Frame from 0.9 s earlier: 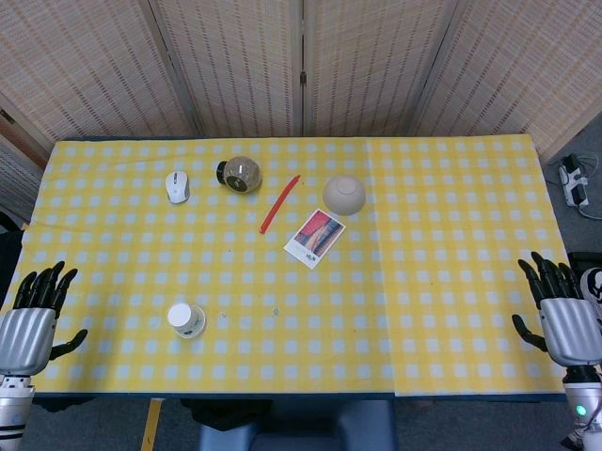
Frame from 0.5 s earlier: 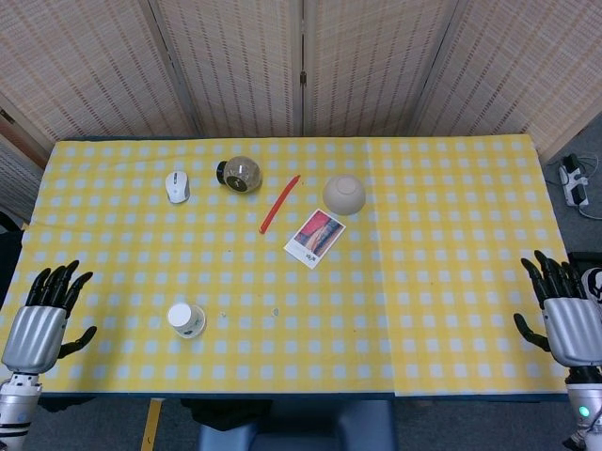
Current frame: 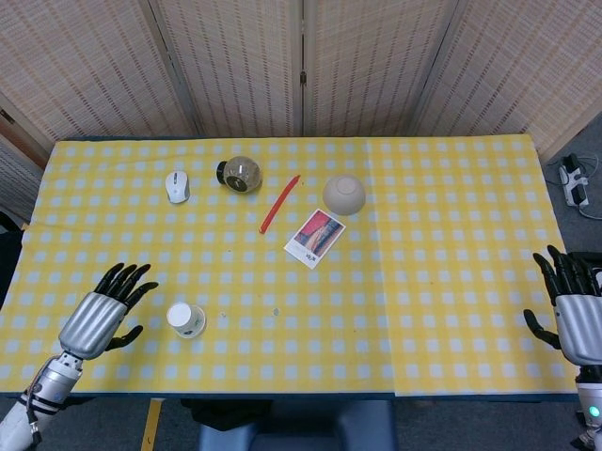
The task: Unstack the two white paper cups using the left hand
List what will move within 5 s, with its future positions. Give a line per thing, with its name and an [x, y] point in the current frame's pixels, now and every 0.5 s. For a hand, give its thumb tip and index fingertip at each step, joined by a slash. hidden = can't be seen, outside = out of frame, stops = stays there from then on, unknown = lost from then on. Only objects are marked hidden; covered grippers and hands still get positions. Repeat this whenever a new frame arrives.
white paper cup: [186, 319] [186, 319] [186, 319] [186, 319] [187, 319] [182, 311] [183, 302] [186, 296] [164, 291] [157, 302] [164, 308]
white paper cup: [187, 320] [187, 320] [187, 320] [187, 320] [188, 320] [184, 312] [185, 303] [195, 308] stops
left robot hand: [141, 327]/[157, 284] [172, 332]/[196, 297] [175, 331]/[198, 299] [173, 328]/[194, 302] [173, 327]/[191, 303] [167, 319]/[183, 295] [167, 311]/[184, 286] [171, 306]/[188, 281] [149, 304]/[165, 276] [144, 313]/[159, 286] [152, 317]/[167, 292]

